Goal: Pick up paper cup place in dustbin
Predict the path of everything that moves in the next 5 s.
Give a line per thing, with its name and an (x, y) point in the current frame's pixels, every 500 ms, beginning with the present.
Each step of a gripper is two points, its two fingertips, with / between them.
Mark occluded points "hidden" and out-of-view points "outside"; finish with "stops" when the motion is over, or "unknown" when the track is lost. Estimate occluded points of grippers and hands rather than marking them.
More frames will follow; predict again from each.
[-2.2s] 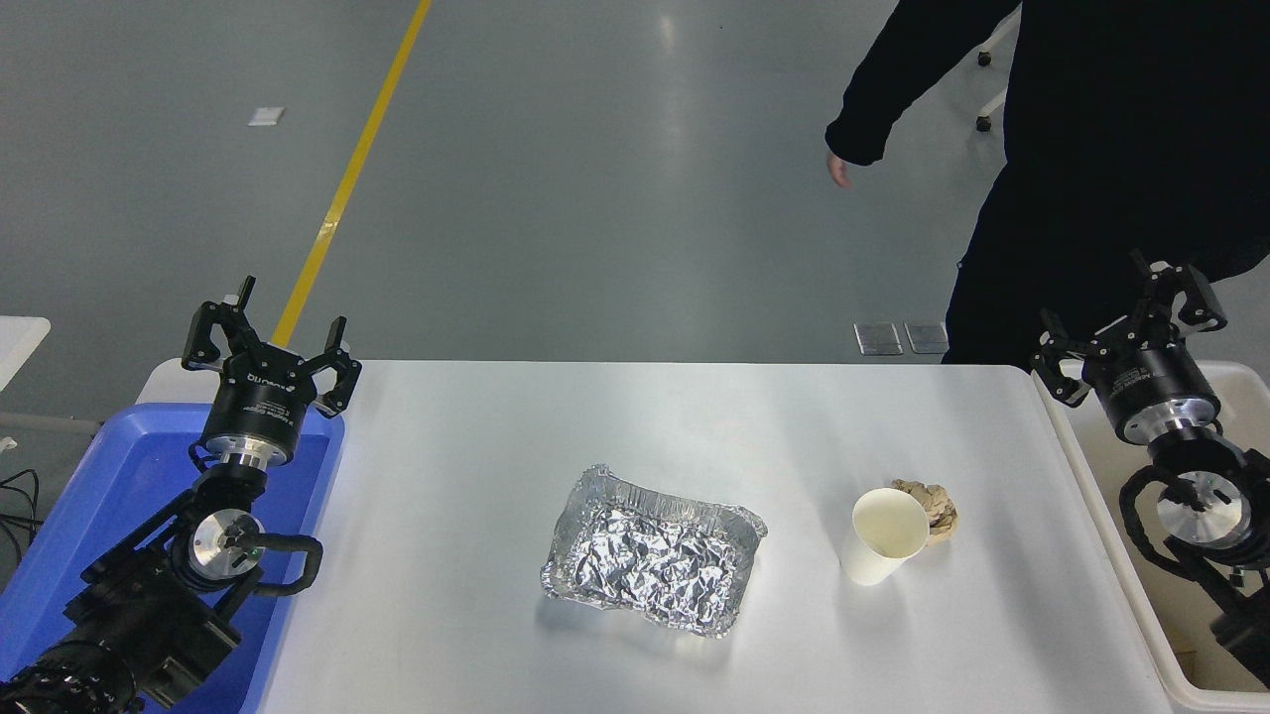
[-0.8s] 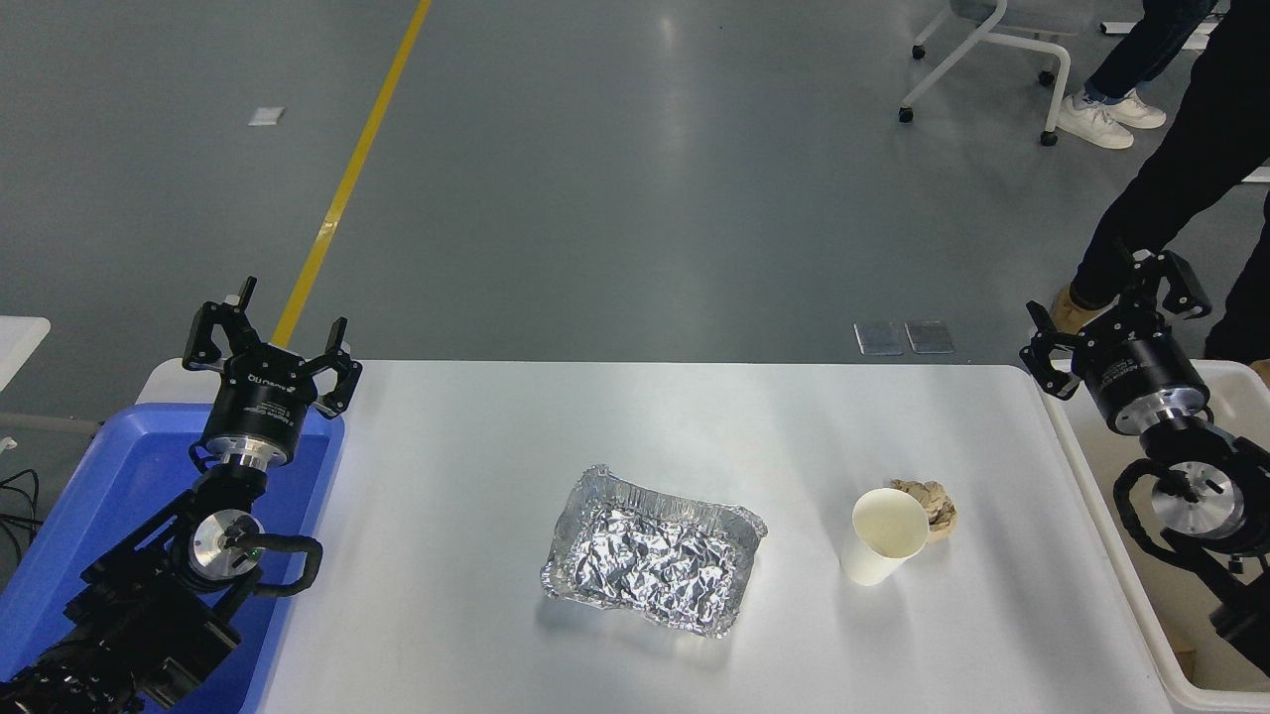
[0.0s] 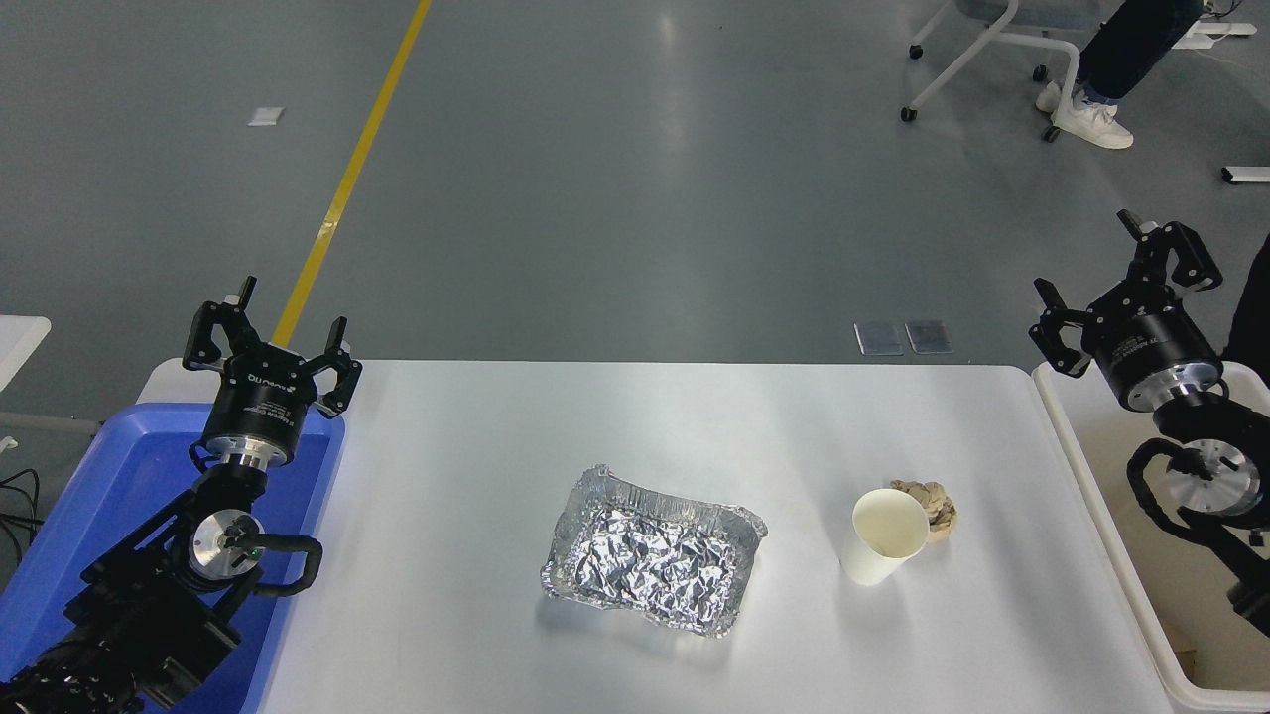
white paper cup: (883, 535) (883, 535) (883, 535) (883, 535) (883, 535) (883, 535) (883, 535) (883, 535) (889, 533) (907, 482) (908, 372)
robot's right gripper: (1116, 217)/(1039, 280) (1058, 212)/(1039, 289) (984, 248)/(1039, 298) (926, 291)/(1008, 327) (886, 329)/(982, 350) (855, 399)/(951, 405) (894, 474)/(982, 474) (903, 518)/(983, 517) (933, 532)/(933, 532) (938, 491)/(938, 491) (939, 372)/(939, 372)

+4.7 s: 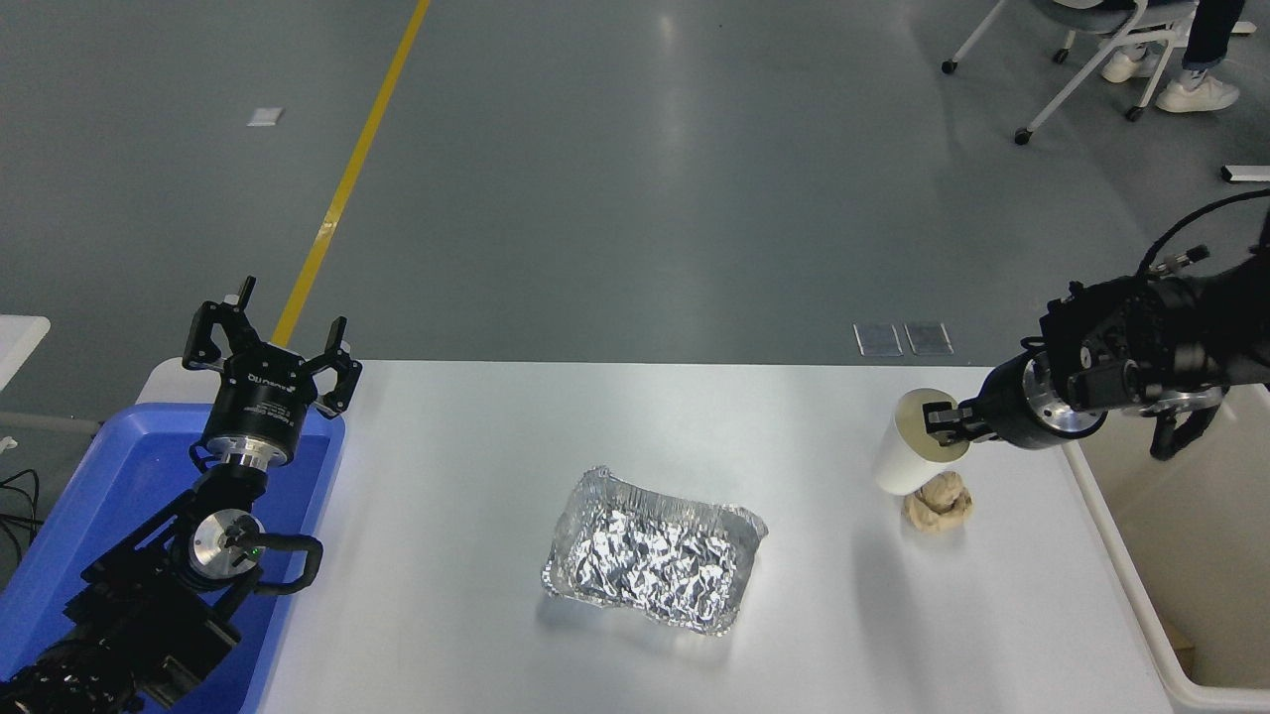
white paper cup: (919, 442) (899, 315) (903, 222) (1012, 136) (1226, 155) hidden (1252, 424) hidden hidden hidden hidden
robot's right gripper: (949, 442)/(949, 442) (937, 310)/(937, 310) (945, 218)/(945, 218) (1059, 120)/(1059, 120) outside outside outside (1233, 491)/(1268, 551) (1191, 454)/(1227, 529) (1032, 284)/(1078, 345) (866, 250)/(933, 295)

